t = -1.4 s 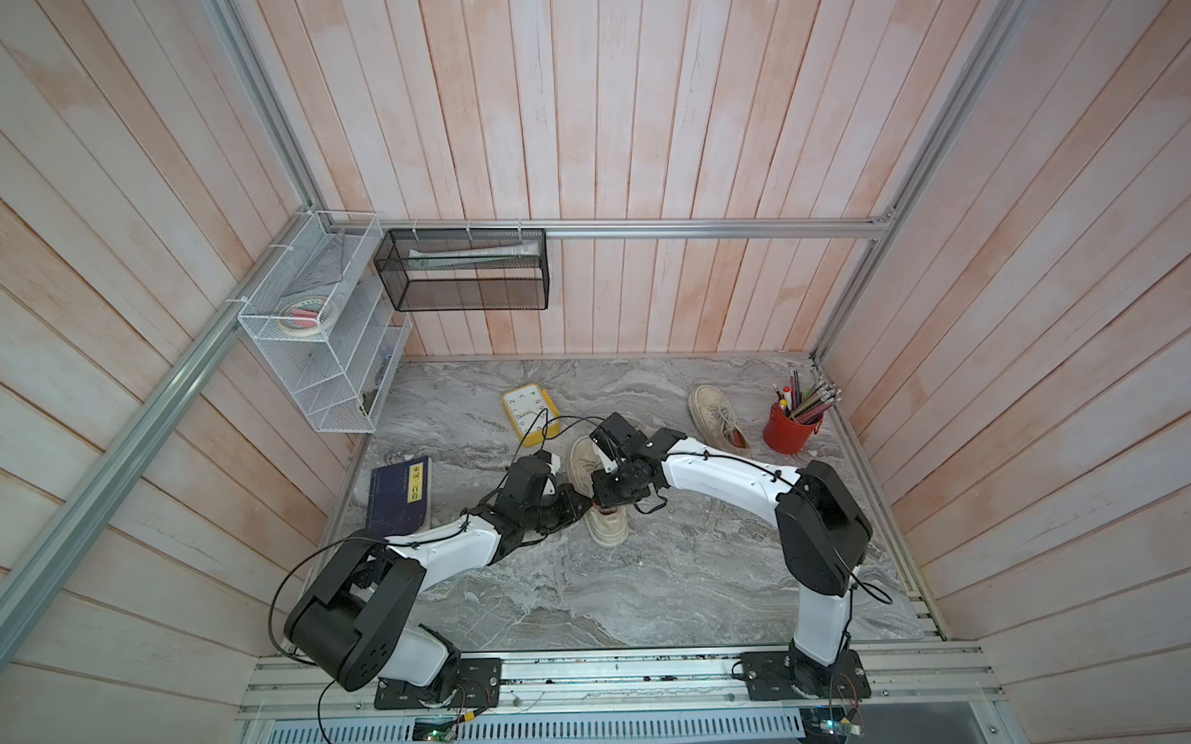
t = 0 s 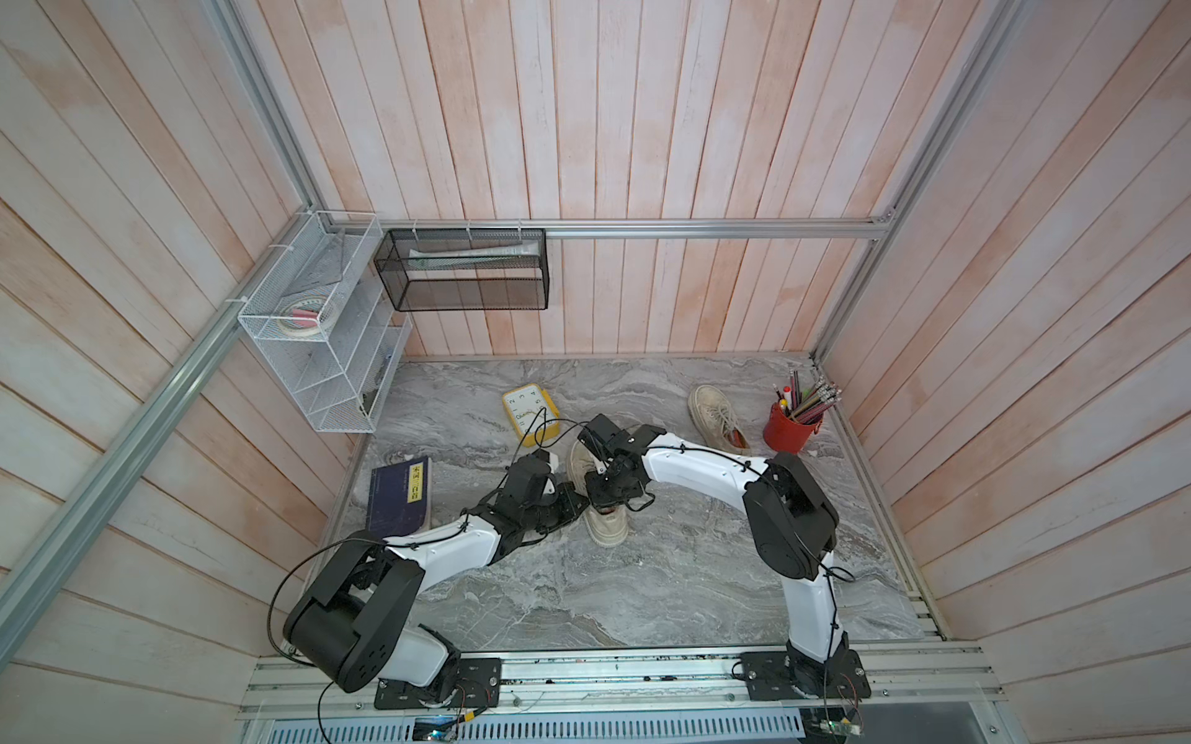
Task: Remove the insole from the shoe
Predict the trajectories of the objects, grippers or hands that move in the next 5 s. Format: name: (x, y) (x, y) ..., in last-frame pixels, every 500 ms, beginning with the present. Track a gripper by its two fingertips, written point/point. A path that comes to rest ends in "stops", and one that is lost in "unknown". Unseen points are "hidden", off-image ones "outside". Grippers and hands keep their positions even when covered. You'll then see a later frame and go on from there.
robot's left gripper: (587, 502)/(588, 502) (586, 501)/(586, 501) (570, 488)/(594, 485) (568, 514)/(606, 523) (573, 516)/(608, 528) (572, 511)/(601, 522) (570, 510)/(597, 522) (566, 515)/(593, 528) (563, 508)/(588, 515) (570, 500)/(582, 498) (567, 496)/(583, 492)
robot's right gripper: (598, 502)/(601, 501) (601, 496)/(605, 496) (594, 491)/(597, 491) (587, 490)/(590, 491) (584, 490)/(587, 491) (592, 482)/(595, 483) (596, 477)/(599, 478) (591, 481)/(593, 483) stops

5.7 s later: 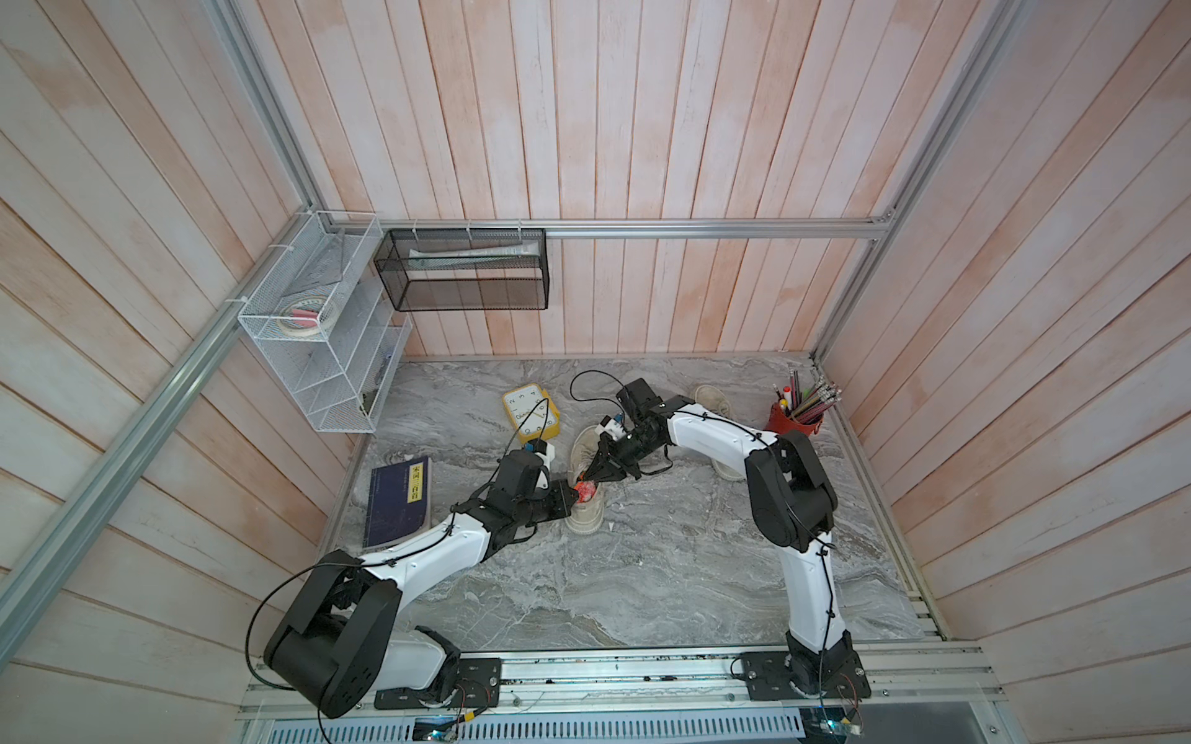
robot's right gripper: (583, 480)/(585, 482) (581, 459)/(596, 466) (593, 520)/(614, 510) (577, 510)/(608, 496) (576, 508)/(602, 497) (578, 511)/(602, 499) (577, 511)/(602, 499) (577, 511)/(602, 499) (576, 511)/(601, 499) (576, 511)/(601, 499) (572, 499)/(596, 491)

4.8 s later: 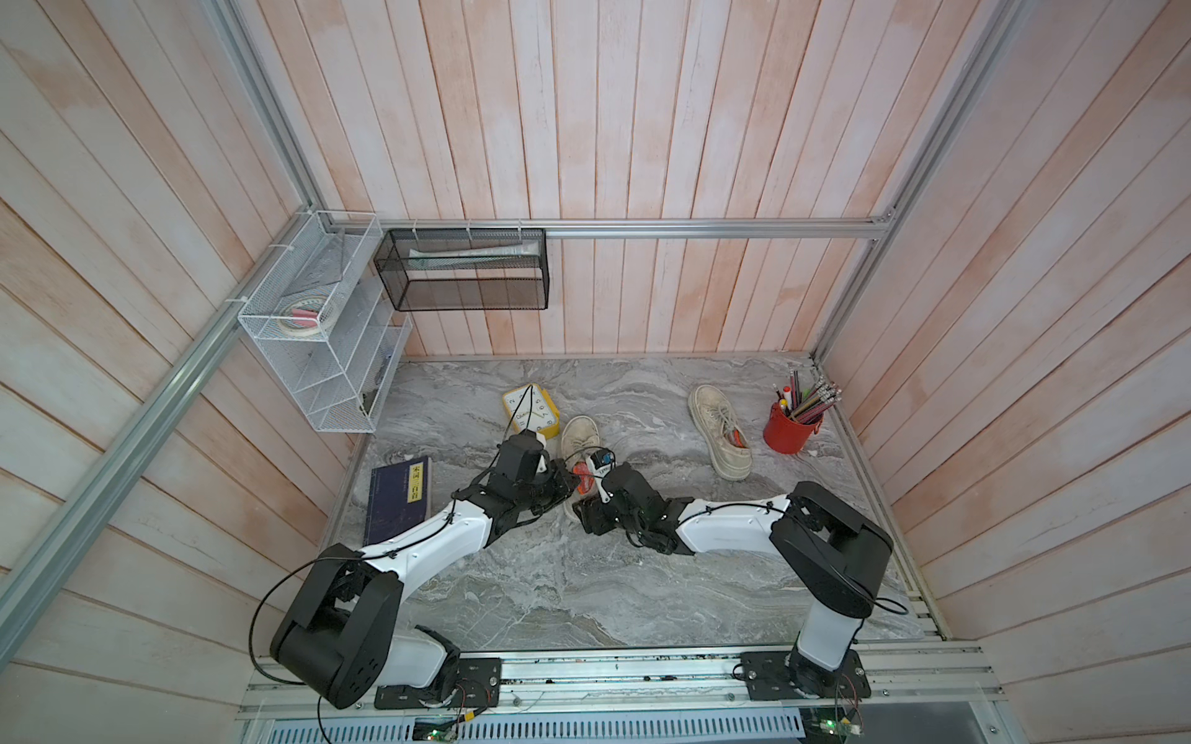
beige canvas shoe: (583, 463) (578, 445) (569, 431) stops
red insole: (581, 465) (576, 450) (572, 443) (571, 448) (573, 456) (575, 464) (576, 466) (578, 468) (591, 476) (578, 507) (560, 527)
robot's left gripper: (579, 480)/(579, 480) (565, 469)/(566, 468) (567, 476)/(567, 475) (566, 480)/(566, 479) (568, 490)/(568, 489) (570, 500)/(570, 499) (571, 502)/(571, 501) (571, 502)/(571, 501) (550, 495)/(560, 477) (504, 493)/(518, 474) (439, 503)/(454, 480)
robot's right gripper: (575, 507)/(599, 496) (574, 486)/(599, 482) (573, 469)/(597, 470) (572, 465)/(600, 467) (609, 478)/(638, 482) (562, 449)/(595, 452) (556, 464)/(591, 458) (566, 468)/(581, 466) (589, 472)/(600, 470) (607, 545)/(619, 542) (551, 523)/(563, 519)

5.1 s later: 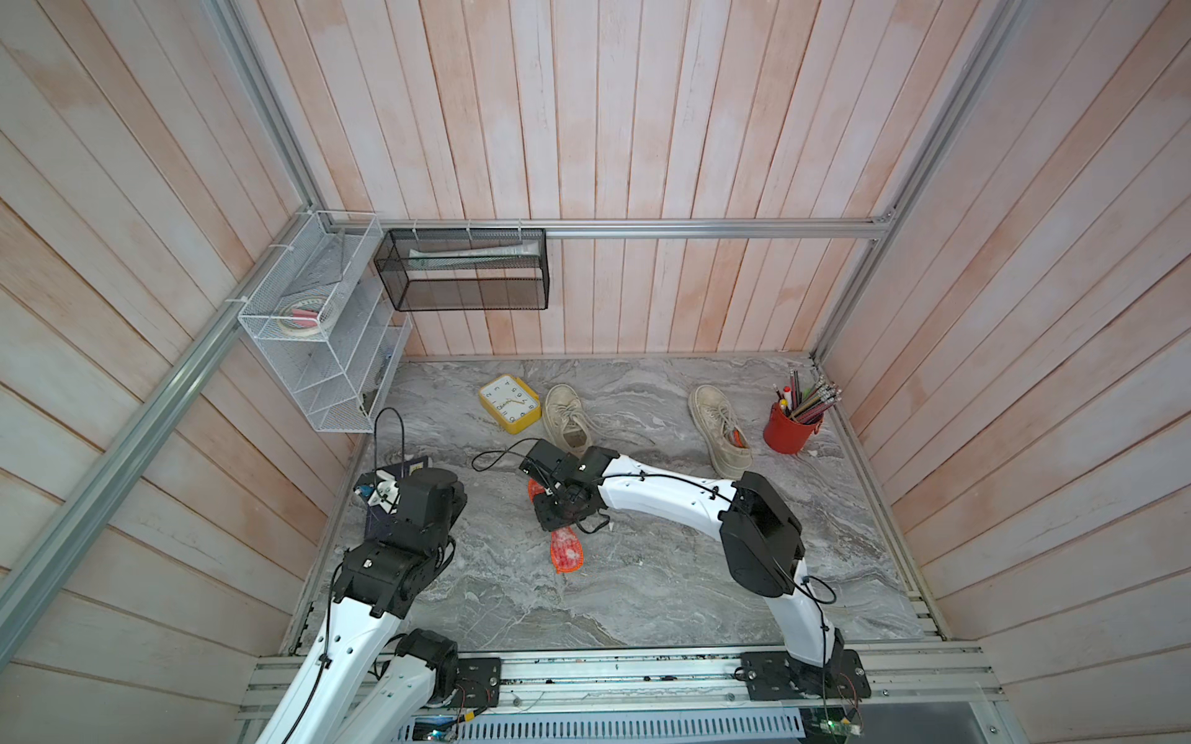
red insole: (555, 525) (537, 544) (532, 546) (530, 547) (530, 547) (530, 546) (527, 546) (521, 548) stops
robot's left gripper: (432, 506)/(447, 483) (415, 520)/(431, 496) (450, 526)/(469, 503) (487, 529)/(514, 508) (525, 561)/(570, 547) (514, 562)/(556, 554) (508, 570)/(545, 564) (496, 576)/(530, 570) (512, 528)/(550, 520) (522, 477)/(557, 464) (521, 468)/(554, 454)
robot's right gripper: (546, 521)/(558, 517) (530, 544)/(545, 540) (518, 545)/(548, 537) (586, 509)/(621, 508) (643, 497)/(676, 505) (639, 504)/(672, 511) (638, 503)/(670, 510) (637, 503)/(669, 509) (649, 486)/(678, 490) (697, 436)/(722, 436) (717, 444)/(738, 443)

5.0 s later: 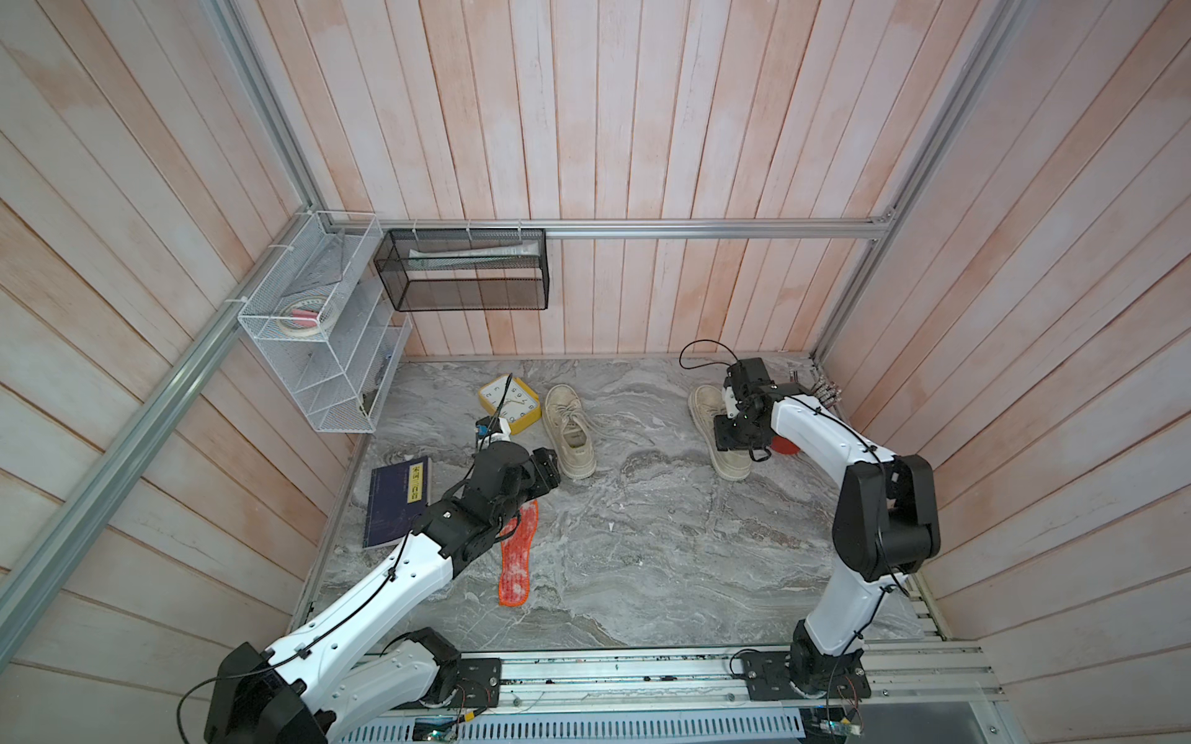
beige canvas shoe: (718, 430) (712, 436) (661, 470) (641, 484) stops
robot's left gripper: (521, 468)/(554, 454) (519, 474)/(552, 460) (525, 481)/(555, 467) (533, 488)/(562, 477) (608, 506)/(629, 509) (628, 504)/(643, 507) (628, 497)/(635, 498) (632, 459)/(657, 461) (641, 464)/(644, 464) (627, 466)/(628, 466) (626, 469)/(627, 468)
robot's right gripper: (717, 444)/(738, 443) (714, 448)/(715, 448) (651, 490)/(652, 490) (626, 489)/(641, 487) (681, 489)/(690, 491) (674, 493)/(682, 496) (661, 491)/(668, 493) (672, 476)/(679, 479) (672, 484)/(679, 487) (652, 475)/(667, 486) (647, 481)/(661, 491)

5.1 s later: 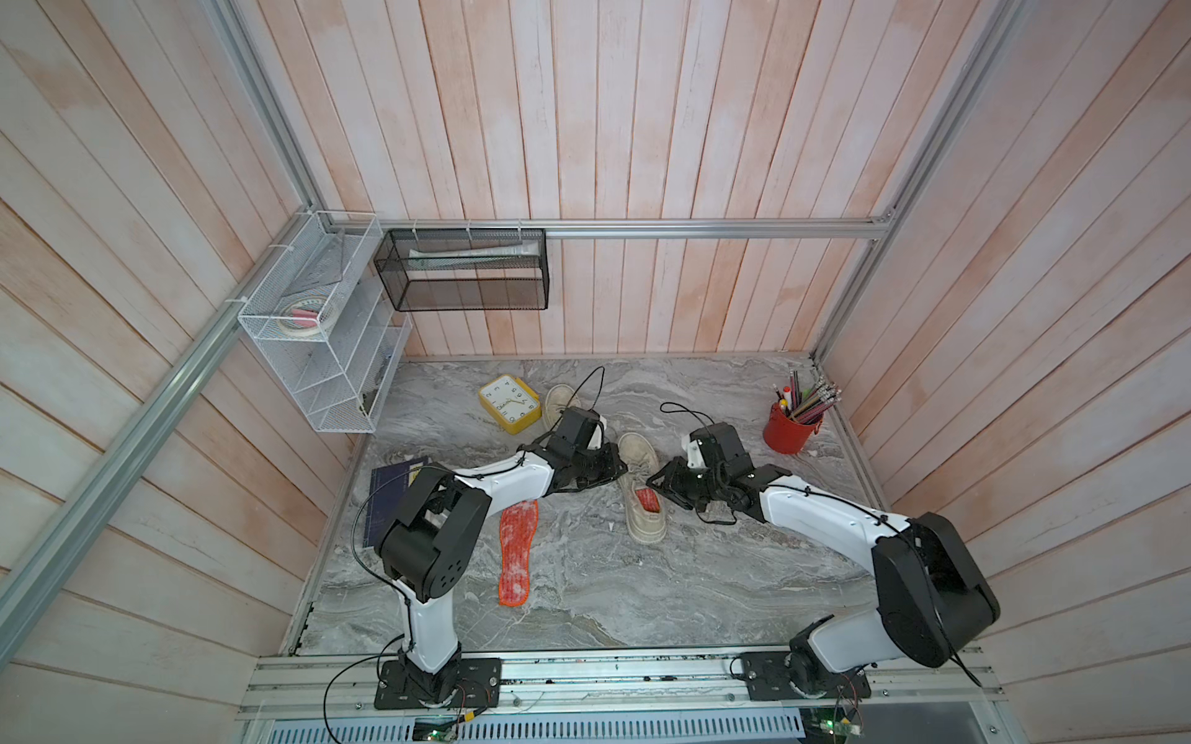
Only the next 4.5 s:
robot's left gripper: (626, 469)/(627, 469) (625, 470)/(627, 469) (606, 454)/(625, 454) (624, 481)/(637, 485) (631, 482)/(639, 484) (637, 479)/(638, 479) (629, 473)/(630, 473) stops
robot's right gripper: (648, 482)/(657, 490) (646, 477)/(649, 479) (641, 469)/(642, 470) (640, 470)/(641, 471) (640, 470)/(640, 470) (639, 468)/(639, 469) (662, 455)/(677, 466) (651, 480)/(660, 487) (649, 484)/(650, 484) (665, 455)/(665, 455)

